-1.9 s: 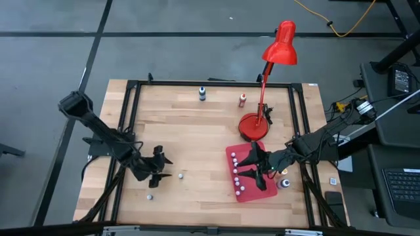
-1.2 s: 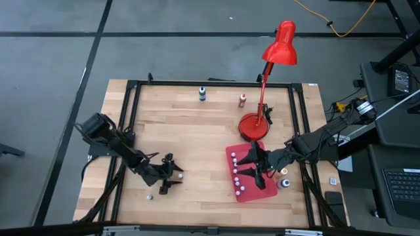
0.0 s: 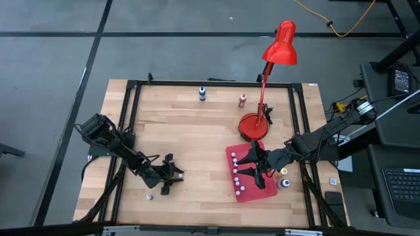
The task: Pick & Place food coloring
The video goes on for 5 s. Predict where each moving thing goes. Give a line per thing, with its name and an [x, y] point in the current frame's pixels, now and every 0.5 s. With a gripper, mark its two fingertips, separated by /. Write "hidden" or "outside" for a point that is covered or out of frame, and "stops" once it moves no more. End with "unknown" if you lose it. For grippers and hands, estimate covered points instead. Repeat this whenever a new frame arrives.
small white-capped bottle: [180, 176] [186, 176] [201, 163] [207, 148] [206, 147] [206, 147] [206, 147] [206, 148] [220, 161] [239, 164] [238, 160]
robot's left gripper: [182, 174]/[181, 181] [189, 176]/[189, 179] [203, 162]/[204, 165] [210, 148]/[211, 151] [209, 147]/[209, 150] [208, 148]/[209, 151] [208, 148]/[208, 151] [205, 145]/[207, 152] [196, 143]/[198, 154] stops
robot's right gripper: [237, 172]/[237, 164] [236, 172]/[236, 164] [234, 152]/[234, 143] [221, 142]/[221, 134] [207, 149]/[207, 140] [204, 150]/[204, 142] [205, 148]/[205, 146] [207, 148]/[207, 146] [227, 149]/[227, 147] [242, 157]/[242, 155] [241, 156]/[241, 154]

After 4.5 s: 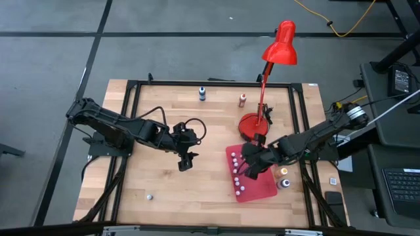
small white-capped bottle: [239, 164] [238, 160] [237, 157] stops
robot's left gripper: [196, 143]/[198, 154] [196, 143]/[199, 154] [196, 143]/[199, 154] [196, 143]/[199, 153] [187, 141]/[192, 150] [166, 153]/[172, 162] [153, 169]/[150, 180] [151, 176]/[144, 186] [150, 184]/[142, 190] [153, 187]/[143, 192] [155, 184]/[146, 189]
robot's right gripper: [242, 157]/[242, 155] [241, 156]/[241, 154] [239, 153]/[239, 151] [236, 156]/[237, 151] [236, 154]/[238, 146] [238, 158]/[238, 150] [238, 160]/[236, 152] [238, 160]/[237, 151] [236, 154]/[236, 146] stops

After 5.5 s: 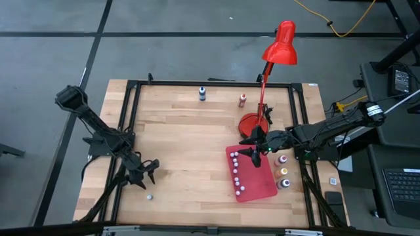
small white-capped bottle: [150, 197] [150, 197] [150, 197] [150, 197] [150, 197] [176, 190] [208, 162] [218, 134] [216, 131] [214, 134] [213, 133]
robot's left gripper: [155, 184]/[146, 189] [155, 188]/[146, 192] [154, 194]/[146, 197] [154, 197]/[146, 201] [153, 198]/[150, 200] [178, 191]/[177, 194] [211, 162]/[211, 165] [222, 130]/[223, 133] [219, 131]/[219, 134] [216, 134]/[216, 137] [215, 133]/[216, 136]
robot's right gripper: [238, 151]/[239, 144] [238, 151]/[239, 144] [238, 152]/[240, 144] [238, 152]/[240, 144] [238, 151]/[240, 144] [235, 155]/[236, 149] [242, 153]/[241, 144] [240, 138]/[240, 128] [220, 136]/[220, 127] [214, 139]/[214, 129] [211, 138]/[211, 130]

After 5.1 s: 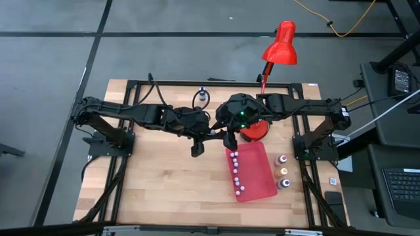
small white-capped bottle: [213, 133] [213, 132] hidden hidden hidden hidden [239, 170] stops
robot's left gripper: [215, 133]/[216, 136] [214, 132]/[215, 136] [210, 121]/[213, 131] [210, 119]/[212, 129] [210, 120]/[212, 130] [214, 117]/[217, 127] [214, 117]/[217, 127] [213, 118]/[215, 128] [202, 106]/[207, 115] [188, 98]/[197, 105] [194, 99]/[202, 106]
robot's right gripper: [211, 137]/[211, 130] [212, 134]/[212, 132] [230, 144]/[230, 142] [242, 160]/[243, 158] [243, 173]/[244, 171] [241, 170]/[241, 168] [239, 171]/[239, 169] [237, 174]/[237, 167] [236, 173]/[236, 165] [233, 149]/[233, 141] [230, 133]/[231, 125]

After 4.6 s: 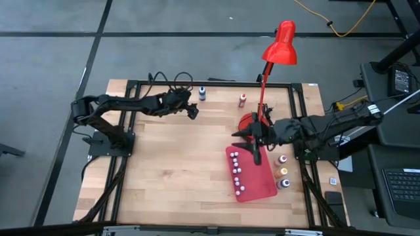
blue food coloring bottle: [202, 94] [202, 94] [202, 94] [202, 94] [202, 94] [202, 94] [203, 94] [203, 94] [203, 94] [205, 93] [209, 101]
robot's left gripper: [188, 97]/[197, 104] [196, 99]/[203, 106] [198, 96]/[205, 102] [199, 92]/[207, 98] [199, 89]/[207, 95] [203, 87]/[211, 94] [204, 90]/[211, 97] [203, 93]/[209, 98] [203, 93]/[209, 98] [207, 90]/[210, 93] [213, 100]/[215, 103]
robot's right gripper: [232, 144]/[232, 136] [230, 131]/[231, 123] [229, 131]/[230, 123] [229, 130]/[230, 123] [229, 130]/[230, 123] [229, 131]/[230, 123] [229, 131]/[230, 123] [230, 131]/[230, 124] [230, 132]/[231, 124] [230, 130]/[231, 123] [232, 125]/[233, 116]

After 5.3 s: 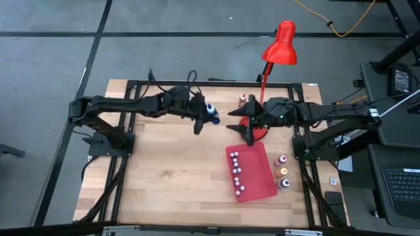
blue food coloring bottle: [213, 114] [217, 129] [217, 128] [217, 128] [217, 128] [219, 128] [236, 140] [249, 142] [250, 146] [250, 150] [251, 153]
robot's left gripper: [218, 114]/[218, 118] [222, 129]/[222, 133] [222, 129]/[222, 133] [222, 128]/[222, 133] [221, 125]/[222, 130] [218, 122]/[218, 130] [197, 109]/[199, 120] [168, 90]/[172, 100] [154, 80]/[160, 89] [154, 83]/[160, 92] [156, 87]/[160, 96]
robot's right gripper: [227, 126]/[229, 115] [220, 131]/[221, 119] [215, 129]/[216, 120] [213, 128]/[215, 119] [213, 126]/[214, 121] [215, 126]/[216, 121] [231, 139]/[232, 134] [246, 140]/[248, 135] [248, 145]/[251, 141] [247, 147]/[250, 144] [245, 149]/[252, 143]

